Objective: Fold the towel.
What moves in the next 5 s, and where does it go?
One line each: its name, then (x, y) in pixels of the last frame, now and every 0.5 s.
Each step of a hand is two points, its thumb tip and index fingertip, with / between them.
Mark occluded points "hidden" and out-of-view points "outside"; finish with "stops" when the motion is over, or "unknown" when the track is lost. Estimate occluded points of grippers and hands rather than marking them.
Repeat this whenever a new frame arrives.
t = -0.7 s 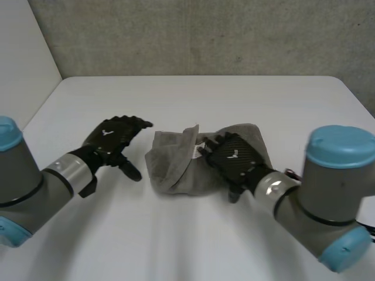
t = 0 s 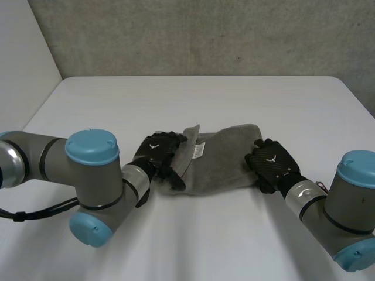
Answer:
grey towel: (208, 161) (214, 163) (221, 165) (225, 167) (219, 168) (214, 170) (212, 171) (213, 167) (232, 168) (246, 172) (246, 174)
left robot hand: (182, 188)/(187, 139) (174, 181)/(177, 132) (166, 173)/(167, 125) (160, 166)/(160, 118) (164, 162)/(164, 111) (168, 157)/(168, 105) (166, 156)/(165, 103) (160, 159)/(158, 106) (181, 174)/(184, 118) (203, 208)/(213, 150) (203, 220)/(216, 168)
right robot hand: (259, 185)/(247, 159) (266, 174)/(254, 148) (272, 163)/(260, 136) (274, 157)/(261, 127) (258, 170)/(240, 128) (241, 183)/(219, 129) (212, 195)/(190, 149) (224, 179)/(206, 144) (277, 175)/(264, 144) (304, 200)/(287, 157) (305, 216)/(281, 160)

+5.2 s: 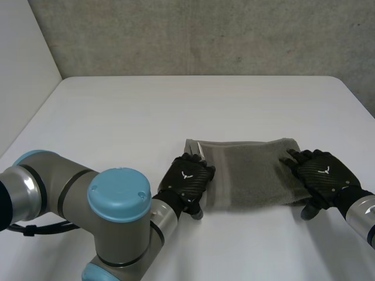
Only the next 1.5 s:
left robot hand: (199, 217)/(213, 170) (199, 201)/(212, 161) (199, 186)/(212, 153) (199, 173)/(211, 146)
right robot hand: (305, 216)/(280, 160) (305, 205)/(285, 160) (305, 193)/(291, 160) (305, 184)/(295, 160)

